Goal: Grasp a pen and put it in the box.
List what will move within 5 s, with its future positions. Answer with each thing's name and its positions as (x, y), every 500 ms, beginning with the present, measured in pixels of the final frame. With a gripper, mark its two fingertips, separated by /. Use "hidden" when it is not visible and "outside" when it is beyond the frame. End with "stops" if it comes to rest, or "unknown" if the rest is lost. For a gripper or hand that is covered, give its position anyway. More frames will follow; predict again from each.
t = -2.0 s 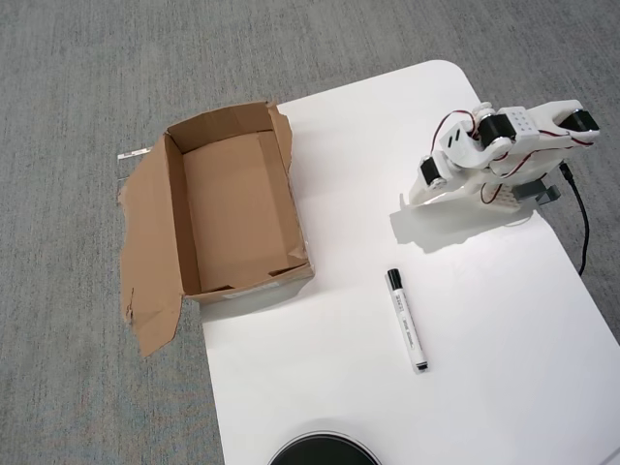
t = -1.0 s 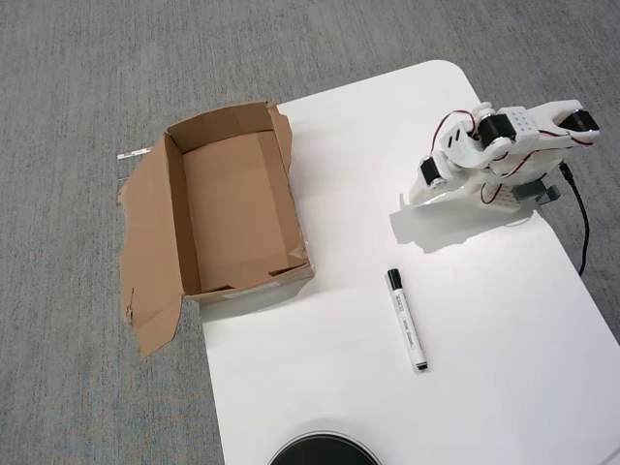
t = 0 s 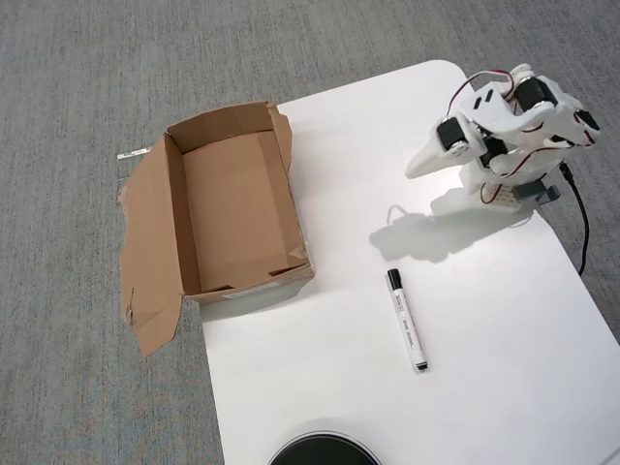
gripper: (405, 177)/(405, 177) (394, 173)/(394, 173) (412, 219)/(411, 219) (434, 254)/(434, 254) (423, 270)/(423, 270) (408, 291)/(407, 291) (408, 291)/(400, 300) (408, 291)/(394, 307) (410, 290)/(396, 306) (411, 289)/(396, 305) (413, 285)/(399, 301)

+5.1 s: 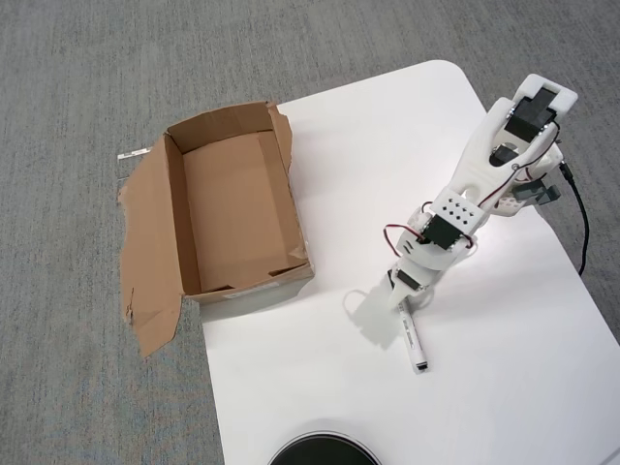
white marker with black cap: (407, 320) (427, 315) (448, 311) (447, 312) (435, 309) (393, 285) (340, 252) (307, 235) (275, 218) (254, 211) (252, 219)
gripper: (414, 285)/(400, 300) (414, 284)/(411, 288) (414, 284)/(412, 287) (414, 284)/(412, 287) (399, 280)/(396, 282) (364, 249)/(361, 250) (322, 203)/(318, 203) (293, 156)/(290, 153) (269, 151)/(265, 149) (245, 174)/(241, 172) (252, 183)/(249, 182)

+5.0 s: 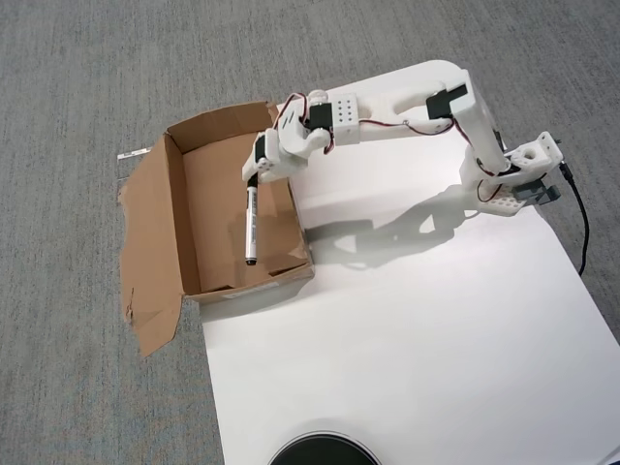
white marker with black cap: (252, 219) (258, 225) (236, 231) (217, 236) (212, 236) (225, 235) (219, 235) (217, 235) (221, 235) stops
gripper: (252, 183)/(249, 182) (259, 192)/(256, 191) (263, 196)/(254, 194) (263, 196)/(254, 193) (267, 189)/(267, 189) (269, 156)/(269, 156) (301, 114)/(301, 114) (354, 56)/(354, 56) (399, 57)/(399, 57) (431, 109)/(431, 109) (415, 134)/(415, 134)

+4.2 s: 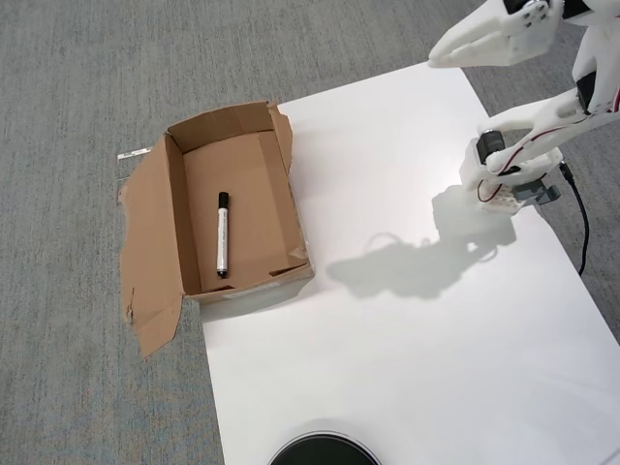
gripper: (417, 70)/(417, 70) (434, 123)/(434, 123) (406, 141)/(406, 141) (399, 165)/(399, 165) (389, 183)/(389, 183) (391, 190)/(391, 190) (390, 188)/(390, 188) (391, 189)/(391, 189) (395, 196)/(395, 196) stops

